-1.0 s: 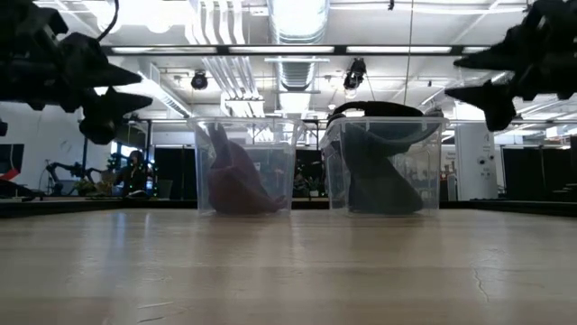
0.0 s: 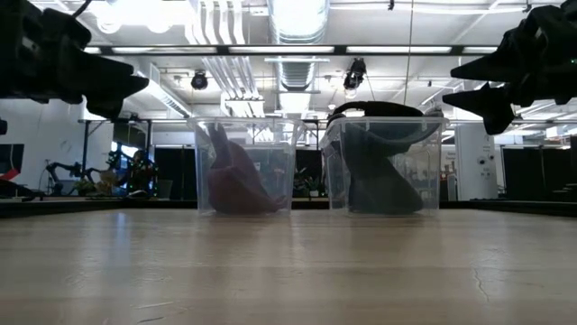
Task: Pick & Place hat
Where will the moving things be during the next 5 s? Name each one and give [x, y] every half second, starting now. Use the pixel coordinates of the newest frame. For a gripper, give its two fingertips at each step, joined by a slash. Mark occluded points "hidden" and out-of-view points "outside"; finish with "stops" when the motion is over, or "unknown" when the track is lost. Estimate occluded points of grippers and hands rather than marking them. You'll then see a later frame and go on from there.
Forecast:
robot's right gripper: [451, 75]/[443, 98] [451, 75]/[443, 97] [454, 76]/[444, 94] [490, 45]/[460, 61] [504, 36]/[469, 59] stops

